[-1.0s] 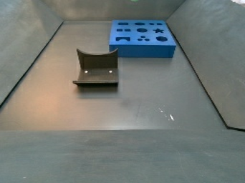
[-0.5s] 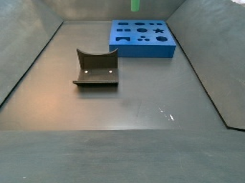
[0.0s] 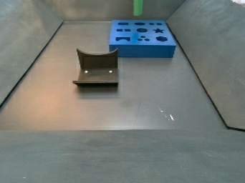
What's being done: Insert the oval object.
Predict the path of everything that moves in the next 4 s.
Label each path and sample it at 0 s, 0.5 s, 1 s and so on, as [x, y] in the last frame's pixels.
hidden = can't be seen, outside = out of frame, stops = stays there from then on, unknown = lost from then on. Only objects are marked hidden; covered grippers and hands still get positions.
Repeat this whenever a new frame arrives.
green oval peg: [138, 7] [139, 9] [139, 11] [139, 12] [141, 12] [139, 12] [140, 12] stops

